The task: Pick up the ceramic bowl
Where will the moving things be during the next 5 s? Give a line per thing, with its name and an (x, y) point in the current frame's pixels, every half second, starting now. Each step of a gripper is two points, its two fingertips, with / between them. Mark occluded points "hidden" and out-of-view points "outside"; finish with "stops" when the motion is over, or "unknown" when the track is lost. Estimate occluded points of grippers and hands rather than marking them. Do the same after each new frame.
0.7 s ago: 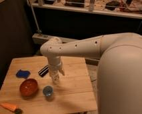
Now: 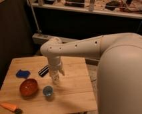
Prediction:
robot's right gripper: (50, 75)/(64, 74) (50, 75)/(64, 73) (50, 75)/(64, 73) (50, 75)/(64, 73) (46, 74)/(60, 72) (44, 68)/(57, 64) (39, 63)/(51, 57) (29, 67)/(42, 61) (29, 75)/(41, 68) (28, 81)/(39, 73) (29, 85)/(40, 77)

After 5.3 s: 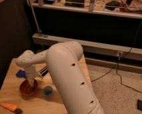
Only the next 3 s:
reddish-brown ceramic bowl: (29, 88) (29, 86) (27, 81) (27, 75) stops
robot's right gripper: (31, 86)/(40, 78) (35, 81)/(37, 80) (34, 75)/(35, 75) (35, 70)/(36, 70) stops

